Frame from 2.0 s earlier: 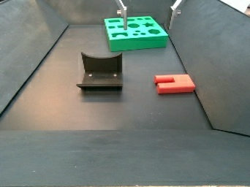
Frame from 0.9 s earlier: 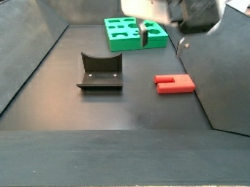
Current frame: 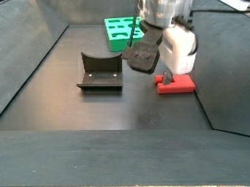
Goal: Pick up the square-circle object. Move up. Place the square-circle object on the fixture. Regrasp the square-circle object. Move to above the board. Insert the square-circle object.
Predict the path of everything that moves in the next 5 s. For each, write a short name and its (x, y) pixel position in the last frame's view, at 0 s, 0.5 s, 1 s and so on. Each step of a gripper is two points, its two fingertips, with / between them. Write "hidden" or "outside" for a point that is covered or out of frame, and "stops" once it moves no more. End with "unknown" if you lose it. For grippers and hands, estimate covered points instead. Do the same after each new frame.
red square-circle peg: (175, 84) (175, 84) (175, 83) (175, 83) (175, 82) (174, 80) (179, 69) (183, 56) (190, 35) (185, 22) (166, 17)
gripper: (151, 65)/(165, 82) (159, 72)/(169, 91) (154, 77)/(162, 95) (157, 82)/(161, 90) (157, 81)/(161, 90) (156, 79)/(160, 87) (159, 67)/(164, 75) (162, 55)/(166, 63) (166, 36)/(171, 43) (163, 23)/(171, 29) (144, 19)/(155, 25)

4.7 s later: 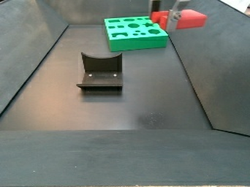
red square-circle peg: (179, 20) (158, 15) (138, 12) (120, 11) (106, 11) (100, 17) (101, 36) (101, 57) (101, 66) stops
gripper: (155, 21)/(164, 27) (137, 18)/(149, 24) (120, 17)/(135, 21) (106, 24)/(122, 27) (96, 24)/(112, 24) (91, 25)/(107, 24) (95, 50)/(109, 49) (95, 71)/(108, 71) (94, 79)/(107, 79) (84, 70)/(113, 70) (80, 50)/(112, 51)

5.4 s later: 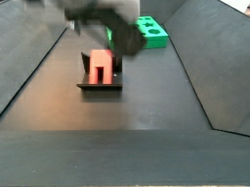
gripper: (80, 31)/(112, 30) (82, 6)/(115, 4) (82, 8)/(115, 5) (82, 8)/(115, 5) (83, 7)/(117, 5) (82, 6)/(117, 4) (82, 5)/(117, 2) (85, 20)/(118, 17) (88, 43)/(119, 39) (90, 59)/(118, 56) (89, 64)/(117, 61)

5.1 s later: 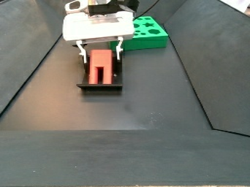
red square-circle peg: (101, 66) (103, 62) (100, 41) (99, 21) (98, 1) hidden hidden hidden hidden hidden hidden
gripper: (89, 64)/(117, 61) (97, 60)/(110, 59) (93, 41)/(108, 40) (89, 14)/(107, 14) outside outside outside outside outside outside outside

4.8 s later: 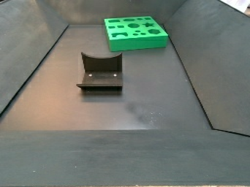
red square-circle peg: hidden hidden (147, 0) (148, 1) (143, 3) (145, 7) (146, 7) (146, 8) (146, 8) (151, 12) (151, 16)
green board with shaped holes: (136, 33) (136, 33) (136, 33) (136, 33) (136, 33) (136, 33) (136, 33) (136, 33) (137, 33) (141, 34) (142, 36)
gripper: outside outside outside outside outside (141, 5)/(149, 4) (141, 4)/(148, 4) (140, 5)/(148, 4) (141, 5)/(148, 5) (147, 10)/(155, 9) (147, 15)/(154, 14)

